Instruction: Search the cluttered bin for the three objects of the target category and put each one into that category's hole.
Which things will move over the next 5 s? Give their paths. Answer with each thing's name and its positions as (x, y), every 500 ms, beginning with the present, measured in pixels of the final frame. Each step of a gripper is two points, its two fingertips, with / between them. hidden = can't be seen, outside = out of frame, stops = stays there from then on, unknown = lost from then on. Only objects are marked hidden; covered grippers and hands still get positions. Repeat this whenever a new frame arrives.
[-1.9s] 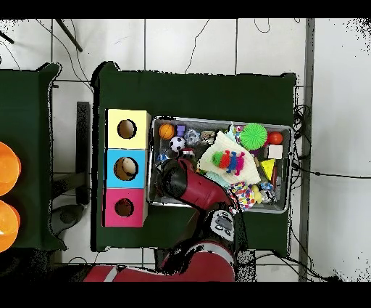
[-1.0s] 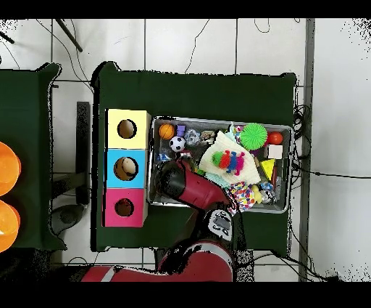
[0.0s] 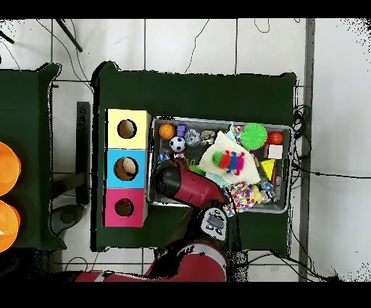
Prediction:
gripper: (187, 163)/(187, 163) (186, 163)/(186, 163) (196, 150)/(196, 150) (201, 134)/(202, 139) (201, 129)/(204, 141) (201, 132)/(204, 143) (195, 139)/(198, 150) (186, 149)/(189, 160) (180, 155)/(184, 165) (176, 156)/(179, 166) (175, 157)/(178, 167)

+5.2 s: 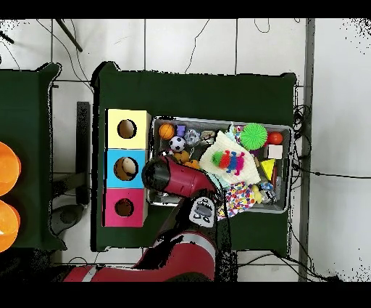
small brown plush bear: (181, 159) (181, 159) (179, 159) hidden hidden hidden (172, 161) (161, 170) (145, 183) (133, 194) (131, 205)
orange pop-it strip: (184, 167) (184, 167) (185, 168) (187, 158) hidden hidden (188, 157) stops
gripper: (175, 156)/(178, 166) (175, 162)/(175, 162) (174, 162)/(174, 162) (175, 163)/(175, 163) (179, 151)/(179, 151) (179, 147)/(179, 147) (169, 160)/(169, 160) (160, 172)/(160, 172) (139, 187)/(139, 187) (127, 198)/(127, 198) (127, 209)/(127, 209)

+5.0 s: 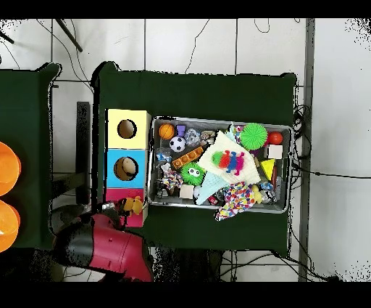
small brown plush bear: (132, 205) (131, 209) (130, 210) (129, 210) (128, 210) (126, 210) (124, 210) (127, 209) (130, 208) stops
gripper: (126, 208)/(126, 208) (128, 214)/(128, 214) (126, 215)/(126, 215) (124, 212)/(124, 212) (124, 212)/(124, 212) (122, 212)/(122, 212) (118, 213)/(118, 213) (122, 210)/(122, 210) (124, 208)/(124, 208) (124, 202)/(126, 213) (124, 202)/(126, 214)

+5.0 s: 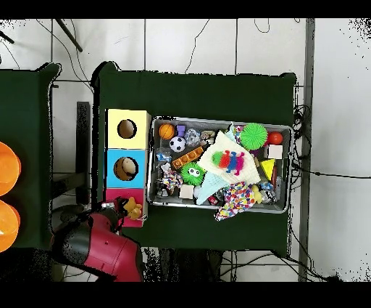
gripper: (124, 202)/(126, 214) (124, 202)/(126, 214) (123, 202)/(125, 212) (124, 206)/(124, 206) (124, 206)/(124, 206) (124, 206)/(124, 206) (123, 200)/(125, 212) stops

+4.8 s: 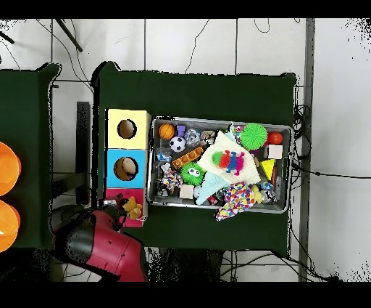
gripper: (125, 199)/(127, 211) (126, 202)/(127, 208) (127, 204)/(127, 204) (127, 204)/(127, 204) (127, 204)/(127, 204) (126, 205)/(126, 205) (124, 205)/(124, 205) (121, 207)/(121, 207) (120, 201)/(122, 213) (120, 200)/(123, 212) (125, 200)/(128, 213)

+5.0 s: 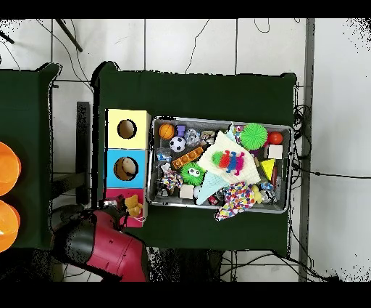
gripper: (125, 200)/(128, 213) (124, 205)/(126, 218) (123, 200)/(126, 213) (140, 192)/(141, 206) (152, 191)/(153, 205) (157, 191)/(157, 205) (155, 190)/(157, 203) (156, 191)/(158, 204) (153, 194)/(155, 207) (151, 198)/(153, 211) (149, 194)/(151, 207)

